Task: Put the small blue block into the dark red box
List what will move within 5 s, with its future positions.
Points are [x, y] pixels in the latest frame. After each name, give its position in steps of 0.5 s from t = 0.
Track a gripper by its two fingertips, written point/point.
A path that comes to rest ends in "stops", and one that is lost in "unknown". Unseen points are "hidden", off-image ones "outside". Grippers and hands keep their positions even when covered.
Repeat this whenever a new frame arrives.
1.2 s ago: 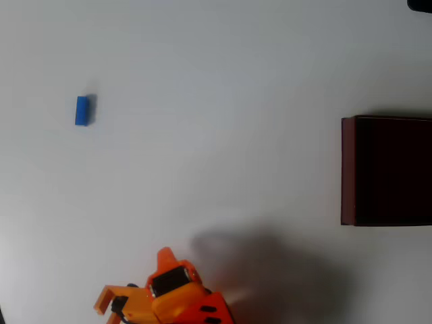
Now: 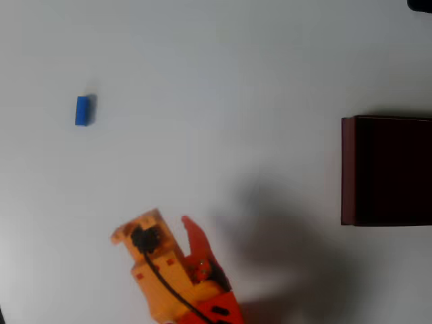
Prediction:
gripper: [166, 235]/[181, 226] [132, 206]/[155, 208] [97, 174]/[122, 180] [65, 153]/[92, 158] [65, 144]/[93, 145] [65, 125]/[94, 125] [73, 119]/[101, 121] [92, 111]/[97, 110] [262, 112]/[267, 108] [400, 189]/[405, 187] [398, 200]/[417, 191]

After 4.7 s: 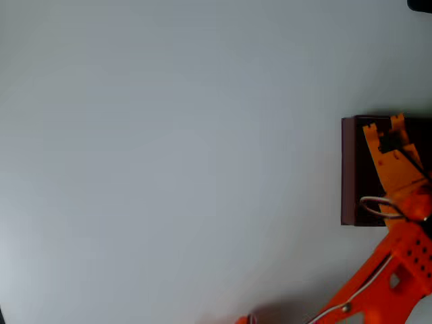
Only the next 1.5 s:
gripper: [400, 194]/[412, 189] [366, 201]/[381, 190] [207, 232]/[207, 232] [169, 257]/[169, 257]

